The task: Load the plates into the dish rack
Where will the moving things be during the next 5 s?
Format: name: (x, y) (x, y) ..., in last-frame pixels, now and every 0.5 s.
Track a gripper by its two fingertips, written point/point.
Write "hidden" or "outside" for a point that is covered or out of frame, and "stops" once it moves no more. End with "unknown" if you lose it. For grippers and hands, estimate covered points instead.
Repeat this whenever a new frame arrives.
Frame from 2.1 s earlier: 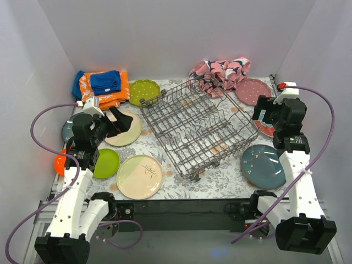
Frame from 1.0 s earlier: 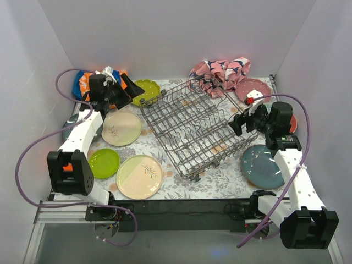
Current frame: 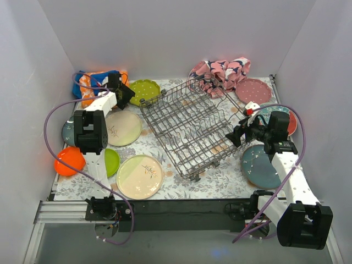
green polka-dot plate: (144, 92) (144, 92) (145, 92) (147, 90) (147, 87) (145, 85) (145, 81) (142, 75) (142, 72) (158, 74) (178, 81)
robot's left gripper: (127, 105)/(133, 97) (129, 106)/(132, 101) (132, 103)/(133, 102) (134, 98)/(135, 97) (134, 94)/(134, 93) (130, 92)/(131, 91) (130, 90)/(131, 89) (126, 82)/(126, 81) (127, 82)/(127, 81) (139, 81)/(140, 80) (164, 88)/(165, 87)
robot's right gripper: (226, 134)/(238, 122) (226, 134)/(239, 123) (227, 134)/(239, 122) (227, 134)/(240, 122) (227, 133)/(240, 122) (227, 133)/(240, 122) (227, 134)/(240, 122) (227, 134)/(239, 122) (224, 136)/(235, 125) (217, 116)/(226, 106) (207, 97)/(219, 97)

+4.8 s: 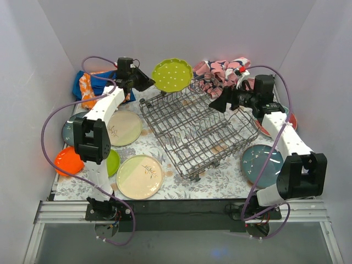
green polka-dot plate: (172, 75) (186, 88) (195, 96) (199, 100) (207, 102) (223, 101) (226, 105) (227, 103) (227, 102) (225, 101) (223, 100)
robot's left gripper: (154, 83)/(155, 82) (174, 95)/(175, 94) (176, 103)/(177, 102) (178, 104)/(179, 103) (180, 107)/(186, 102) (158, 100)/(172, 98) (126, 119)/(147, 120) (123, 128)/(143, 129) stops
robot's right gripper: (209, 104)/(220, 99) (207, 94)/(219, 99) (206, 97)/(214, 104) (207, 99)/(210, 102) (215, 99)/(216, 101) (234, 95)/(236, 96) (234, 99)/(237, 98) (236, 93)/(239, 92) (233, 93)/(237, 91) (228, 95)/(232, 93) (227, 93)/(230, 91)

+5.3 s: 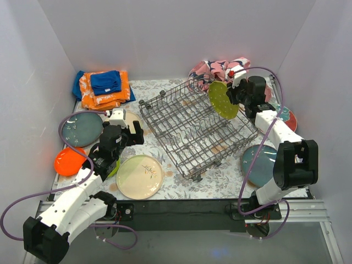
robot's left gripper: (123, 130)/(142, 130) (123, 130)/(142, 130) (123, 130)/(143, 130) (123, 130)/(143, 130) (123, 130)/(143, 130) (126, 133)/(145, 131) (128, 140)/(145, 133) (110, 143)/(118, 126) (100, 147)/(100, 129) (96, 148)/(94, 131) (95, 148)/(92, 131)
robot's right gripper: (227, 92)/(231, 90) (229, 90)/(232, 88) (228, 94)/(231, 92) (226, 96)/(229, 94) (223, 93)/(232, 89) (221, 89)/(236, 82) (218, 97)/(232, 87) (212, 130)/(219, 116) (210, 135)/(215, 121) stops

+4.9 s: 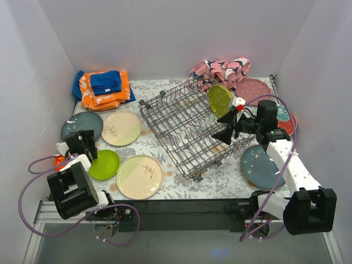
dark teal plate: (83, 129) (83, 129) (83, 129) (82, 127) (84, 126) (87, 125) (89, 124) (90, 121) (94, 116) (100, 112) (109, 103)
robot's left gripper: (95, 148)/(92, 131) (95, 147)/(92, 131) (95, 144)/(92, 129) (94, 140)/(92, 131) (93, 138)/(92, 135) (92, 136)/(92, 135) (94, 135)/(93, 134) (94, 132)/(94, 131) (96, 129)/(96, 127) (101, 126)/(100, 125) (108, 118)/(108, 116)
robot's right gripper: (211, 135)/(217, 121) (212, 134)/(217, 121) (212, 134)/(217, 120) (212, 134)/(217, 120) (212, 134)/(218, 120) (213, 134)/(218, 120) (213, 134)/(219, 120) (213, 134)/(218, 120) (213, 134)/(218, 121) (212, 136)/(216, 123) (201, 124)/(204, 112)

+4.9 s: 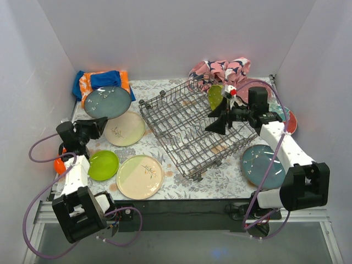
dark teal plate: (107, 103) (120, 100) (128, 99) (133, 100) (140, 98) (167, 88) (196, 92) (216, 101) (217, 100) (217, 101) (216, 103)
robot's left gripper: (107, 118)/(106, 117) (117, 116)/(116, 115) (122, 115)/(122, 114) (128, 118)/(128, 116) (132, 121)/(132, 115) (122, 122)/(129, 115) (110, 133)/(122, 126) stops
robot's right gripper: (204, 128)/(207, 116) (170, 110)/(177, 104) (155, 99)/(164, 103) (147, 97)/(152, 102) (154, 100)/(154, 100) (184, 81)/(184, 81) (213, 86)/(213, 86) (227, 95)/(227, 95) (227, 93)/(227, 93) (226, 95)/(226, 95) (225, 97)/(225, 97)

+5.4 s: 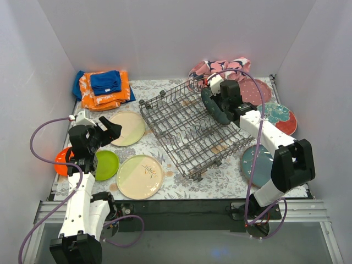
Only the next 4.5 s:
robot's left gripper: (108, 132)/(121, 126) (108, 132)/(121, 126) (108, 133)/(121, 126) (113, 140)/(125, 130) (120, 150)/(129, 139) (114, 154)/(124, 142) (104, 156)/(112, 145) (105, 157)/(112, 149) (103, 157)/(109, 152) (104, 156)/(108, 154)
robot's right gripper: (224, 99)/(224, 99) (220, 95)/(225, 91) (214, 94)/(227, 84) (210, 119)/(219, 104) (207, 133)/(212, 117) stops

